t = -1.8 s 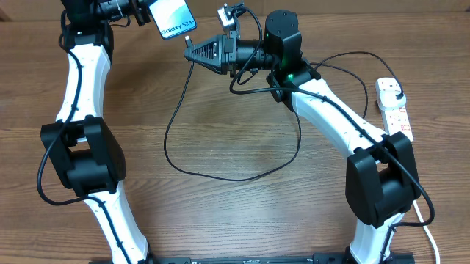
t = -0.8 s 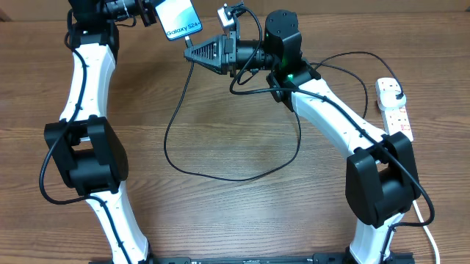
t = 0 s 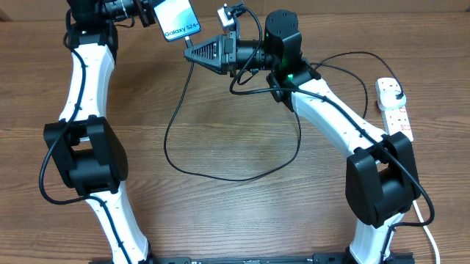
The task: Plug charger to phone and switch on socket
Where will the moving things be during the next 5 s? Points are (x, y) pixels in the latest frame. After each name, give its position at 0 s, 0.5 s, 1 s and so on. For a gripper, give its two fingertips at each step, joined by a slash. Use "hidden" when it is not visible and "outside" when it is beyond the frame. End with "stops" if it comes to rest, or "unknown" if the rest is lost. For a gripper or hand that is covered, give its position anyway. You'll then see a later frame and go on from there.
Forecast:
Galaxy S24+ smartphone: (174, 12) (176, 13) (177, 13) (178, 14) (178, 16) (178, 18) (179, 21) (178, 25) (177, 28) (185, 31) (204, 60)
black charger cable plug: (189, 42) (189, 42) (189, 42) (189, 42) (188, 45) (188, 48) (187, 52) (185, 57) (182, 62) (189, 66) (209, 94)
robot's left gripper: outside outside outside outside outside outside outside (195, 1)/(195, 0) (189, 2)/(188, 2) (194, 5)/(194, 5) (218, 46)/(218, 46)
robot's right gripper: (188, 54)/(188, 54) (188, 55)/(188, 55) (188, 55)/(188, 55) (189, 55)/(189, 55) (189, 56)/(189, 56) (188, 58)/(188, 58) (186, 62)/(186, 62) (185, 48)/(191, 61) (218, 34)/(225, 55) (253, 83)/(272, 103) (274, 101)/(297, 116)

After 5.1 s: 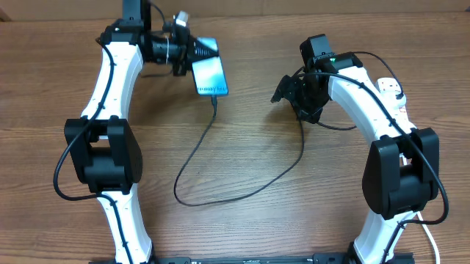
Galaxy S24+ smartphone: (209, 67) (220, 97) (229, 116) (241, 126) (242, 129) (241, 130) (243, 132) stops
black charger cable plug: (214, 100) (221, 131) (231, 147) (242, 156) (244, 158) (244, 159) (244, 161) stops
robot's left gripper: (216, 57)/(216, 57) (227, 90)/(228, 90) (237, 107)/(237, 107) (248, 119)/(249, 119) (247, 119)/(247, 119) (244, 121)/(245, 121) (246, 123)/(248, 122) (244, 123)/(249, 121) (243, 124)/(249, 121) (241, 125)/(249, 122) (238, 127)/(247, 124)

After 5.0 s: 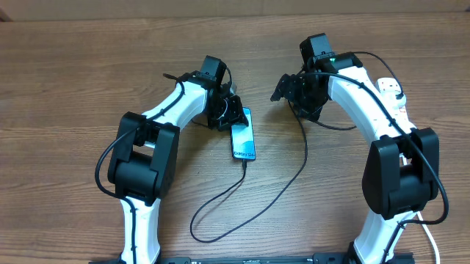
robot's left gripper: (238, 127)/(247, 124) (236, 129)/(246, 125) (234, 130)/(247, 125) (229, 133)/(246, 128) (198, 128)/(219, 127) (166, 109)/(209, 106) stops
robot's right gripper: (274, 100)/(298, 114) (274, 100)/(298, 114) (274, 100)/(298, 114) (274, 100)/(298, 114) (274, 100)/(299, 114) (272, 97)/(301, 114) (272, 96)/(301, 112) (332, 43)/(360, 62) (418, 60)/(446, 85) (405, 82)/(434, 102) (387, 92)/(412, 110)

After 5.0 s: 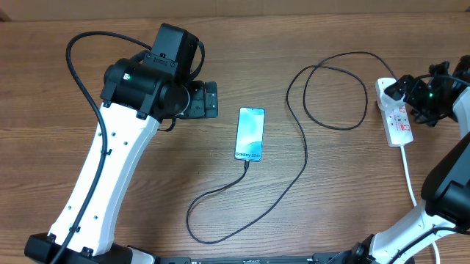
robot's right gripper: (387, 92)/(412, 110) (381, 93)/(405, 110) (379, 90)/(402, 106) (379, 89)/(403, 105) (380, 91)/(404, 107) (380, 92)/(403, 108) (378, 93)/(402, 109) (376, 92)/(399, 108) (376, 94)/(399, 111) (389, 97)/(415, 118) (406, 92)/(435, 118)

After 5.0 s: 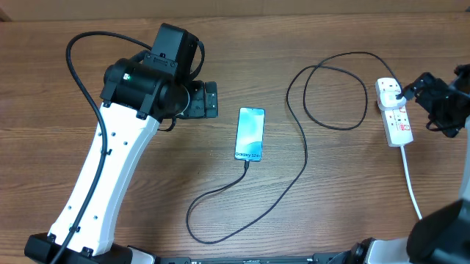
robot's left gripper: (166, 108)/(209, 105) (166, 108)/(209, 105) (166, 108)/(209, 105) (166, 108)/(209, 105) (166, 108)/(209, 105) (165, 106)/(208, 103) (165, 89)/(210, 87) (170, 107)/(210, 105) (144, 112)/(183, 107) (111, 140)/(148, 134) (116, 156)/(154, 150)
robot's right gripper: (406, 92)/(435, 118) (419, 95)/(450, 124) stops

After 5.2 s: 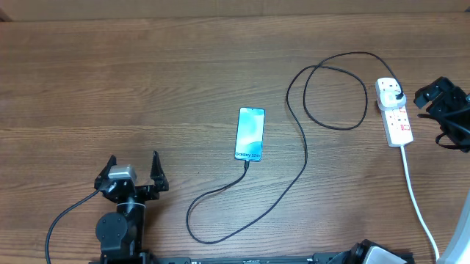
robot's right gripper: (420, 94)/(450, 125) (420, 94)/(450, 125) (420, 95)/(450, 125) (420, 94)/(450, 125) (420, 95)/(450, 125) (420, 95)/(450, 125) (422, 92)/(453, 122) (406, 87)/(438, 110) (355, 107)/(390, 112) (335, 138)/(371, 133) (334, 147)/(374, 142)

